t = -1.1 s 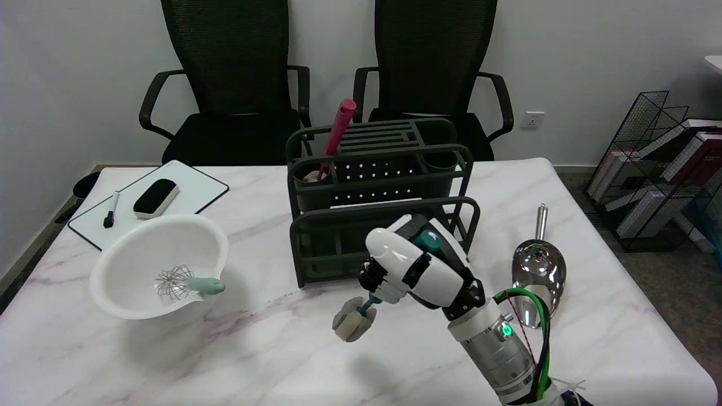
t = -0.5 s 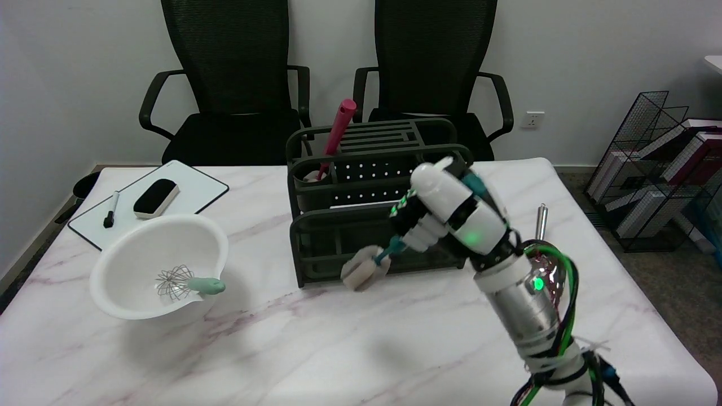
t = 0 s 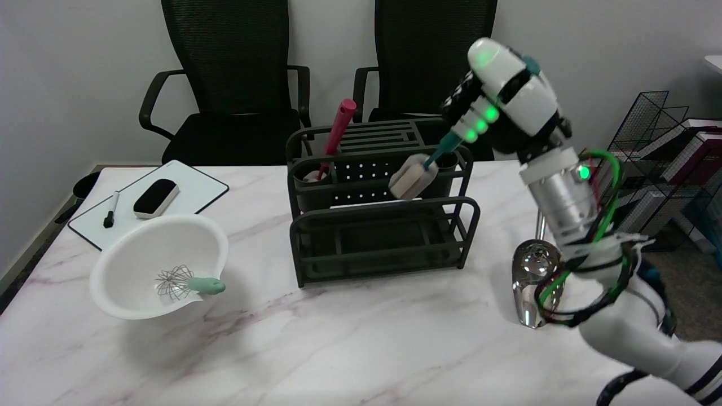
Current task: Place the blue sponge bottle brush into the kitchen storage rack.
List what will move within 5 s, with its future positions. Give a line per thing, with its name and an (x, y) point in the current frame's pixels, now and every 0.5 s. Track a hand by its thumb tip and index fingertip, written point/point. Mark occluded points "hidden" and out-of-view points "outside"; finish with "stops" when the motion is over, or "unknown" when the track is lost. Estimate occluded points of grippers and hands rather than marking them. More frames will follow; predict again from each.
blue sponge bottle brush: (464, 127) (471, 106) (479, 85) (486, 64) (475, 80) (465, 94) (459, 96) (458, 99) (459, 106) (462, 118) (464, 131)
five-fingered robot hand: (477, 48)/(492, 86) (486, 32)/(499, 58) (495, 16)/(507, 30) (504, 0)/(514, 2) (485, 2)/(496, 18) (459, 6)/(477, 34) (450, 10)/(470, 38) (447, 15)/(467, 42) (449, 23)/(469, 51) (455, 39)/(462, 48) (462, 59)/(448, 39)

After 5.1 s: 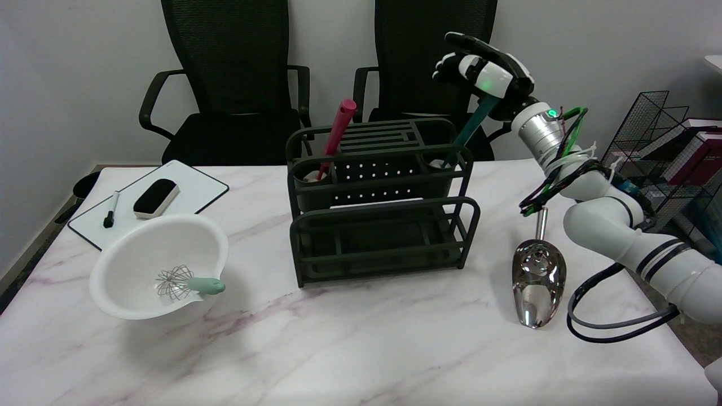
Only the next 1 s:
five-fingered robot hand: (464, 63)/(446, 37) (487, 55)/(472, 21) (546, 63)/(534, 29)

